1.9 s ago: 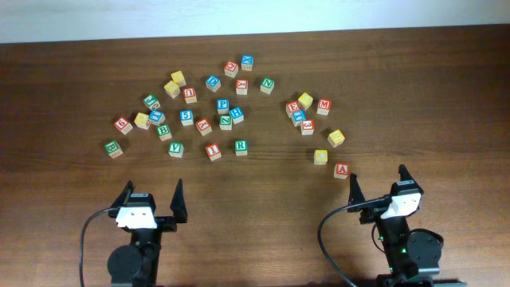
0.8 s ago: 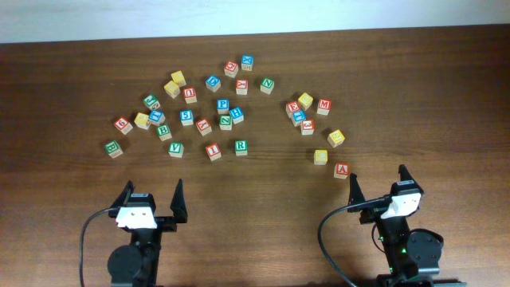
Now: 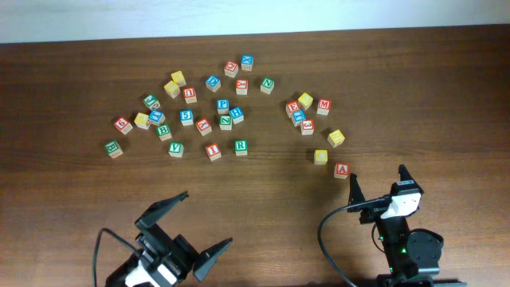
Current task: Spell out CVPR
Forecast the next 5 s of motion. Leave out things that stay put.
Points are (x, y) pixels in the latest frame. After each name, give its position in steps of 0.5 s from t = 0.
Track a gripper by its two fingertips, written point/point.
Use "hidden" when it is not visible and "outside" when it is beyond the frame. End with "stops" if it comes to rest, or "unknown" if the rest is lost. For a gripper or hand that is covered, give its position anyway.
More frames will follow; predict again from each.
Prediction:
robot's left gripper: (187, 192)/(225, 232) (193, 155)/(227, 208) (200, 136)/(227, 175) (203, 136)/(241, 157) (204, 139)/(243, 147) (205, 142)/(243, 148) (205, 142)/(243, 148) (204, 146)/(243, 151) (197, 160)/(237, 165) (203, 159)/(241, 162) (200, 158)/(238, 157)

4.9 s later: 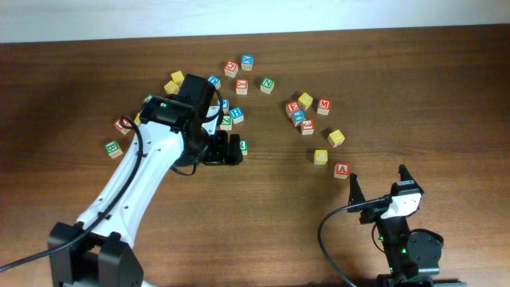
robot's left gripper: (200, 161)/(238, 160) (187, 148)/(225, 149) (180, 149)/(220, 149) (113, 172)/(150, 151) stops
robot's right gripper: (354, 175)/(394, 169) (353, 175)/(394, 169) (353, 175)/(394, 169) (353, 175)/(394, 169) (319, 205)/(347, 175) (360, 237)/(396, 184) (326, 143)/(347, 104) (319, 134)/(348, 124) (287, 140)/(314, 137) (306, 149)/(335, 152) (305, 157)/(330, 159)

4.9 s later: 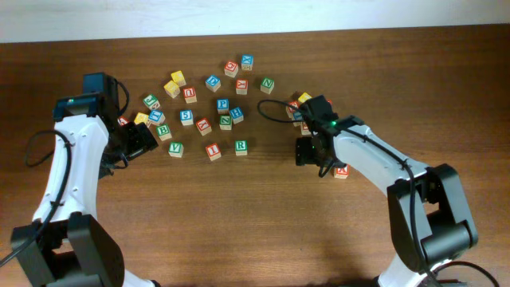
robot's right gripper: (303, 158)/(330, 159) (308, 156)/(325, 157) (309, 156)/(324, 156) (311, 158)/(319, 158) (251, 171)/(258, 171) (227, 187)/(234, 186) (223, 186)/(235, 186) (224, 186)/(233, 186) (219, 183)/(238, 183) (351, 133)/(387, 157) (392, 141)/(426, 171)

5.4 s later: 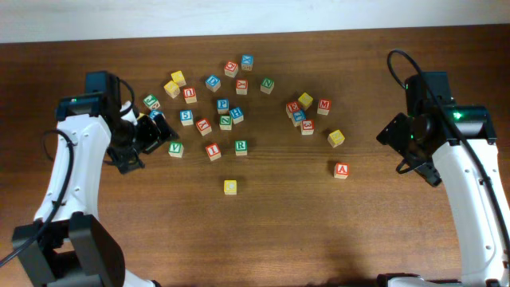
green letter V block: (176, 150) (176, 150) (176, 150) (179, 149) (198, 148) (243, 155) (257, 182) (252, 185) stops
robot's left gripper: (145, 164)/(176, 140) (154, 150)/(191, 144) (170, 149)/(190, 148) (175, 149)/(184, 148) (179, 135)/(186, 135) (257, 167)/(263, 167) (251, 187)/(257, 187) (247, 184)/(255, 184) (241, 182)/(264, 182) (232, 123)/(258, 120) (150, 120)/(189, 106)

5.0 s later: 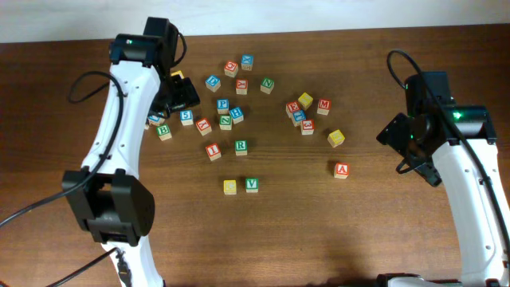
robot's left gripper: (151, 121)/(189, 107) (199, 119)/(238, 116) (210, 122)/(248, 121) (209, 119)/(248, 119) (211, 122)/(248, 122) (204, 124)/(243, 124) (105, 139)/(145, 120) (128, 131)/(161, 117) (190, 121)/(223, 116) (208, 92)/(235, 86) (213, 105)/(233, 101)

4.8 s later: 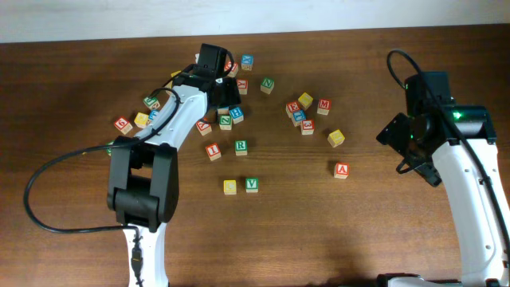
blue letter P block: (222, 107) hidden hidden (255, 133) hidden hidden hidden hidden hidden hidden hidden
robot's left gripper: (213, 99)/(235, 94) (216, 105)/(228, 102) (219, 104)/(225, 103) (252, 127)/(259, 126) (297, 179)/(305, 180) (302, 186)/(310, 187) (275, 175)/(282, 175) (263, 180)/(270, 179) (261, 180)/(273, 178) (264, 185)/(278, 183) (264, 182)/(274, 181)

